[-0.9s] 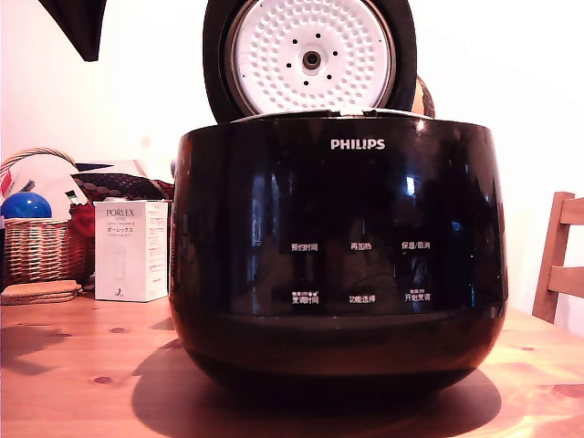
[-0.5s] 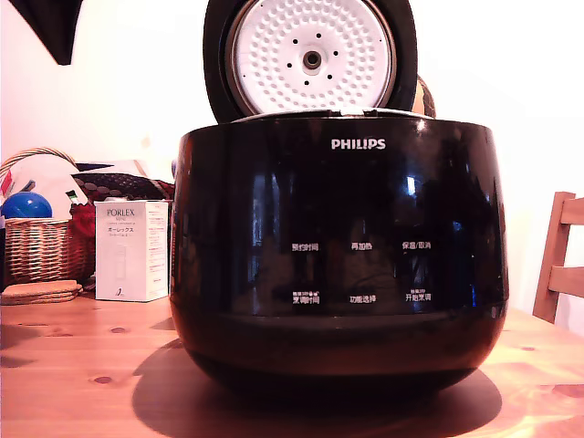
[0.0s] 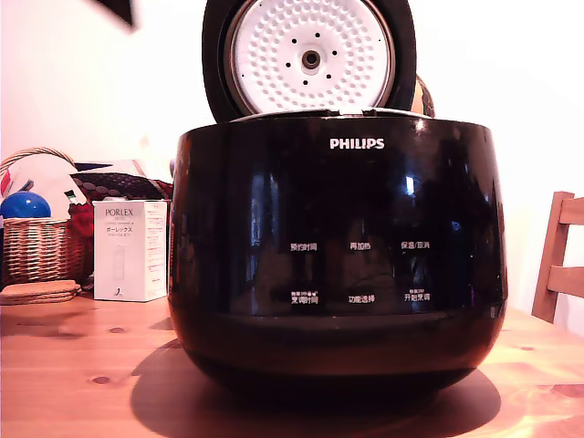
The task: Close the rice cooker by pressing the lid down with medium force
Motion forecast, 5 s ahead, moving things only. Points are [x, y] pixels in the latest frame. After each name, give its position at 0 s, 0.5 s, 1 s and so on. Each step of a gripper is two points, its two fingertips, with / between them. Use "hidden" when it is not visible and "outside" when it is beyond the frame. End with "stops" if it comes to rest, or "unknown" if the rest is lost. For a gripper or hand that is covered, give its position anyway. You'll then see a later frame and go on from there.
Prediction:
black rice cooker lid: [310, 51] [310, 51] [312, 47] [318, 45] [324, 51] [329, 58] [334, 65] [336, 72] [338, 80] [339, 86] [339, 91]
black robot gripper: [130, 27]/[135, 26] outside outside [288, 31]/[297, 27] [300, 13]/[308, 9] [304, 24]/[313, 20] [287, 27]/[296, 24] [289, 39]/[299, 35] [294, 52]/[304, 48] [296, 64]/[306, 59] [296, 70]/[306, 65]

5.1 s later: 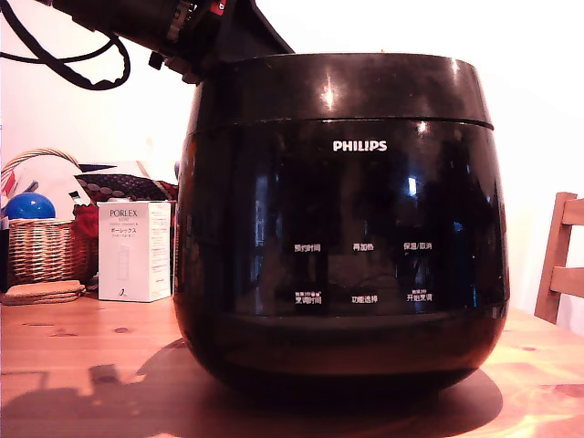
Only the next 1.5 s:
black robot gripper: [296, 70]/[306, 66] [294, 68]/[304, 63] [179, 59]/[190, 54] [89, 44]/[96, 40]

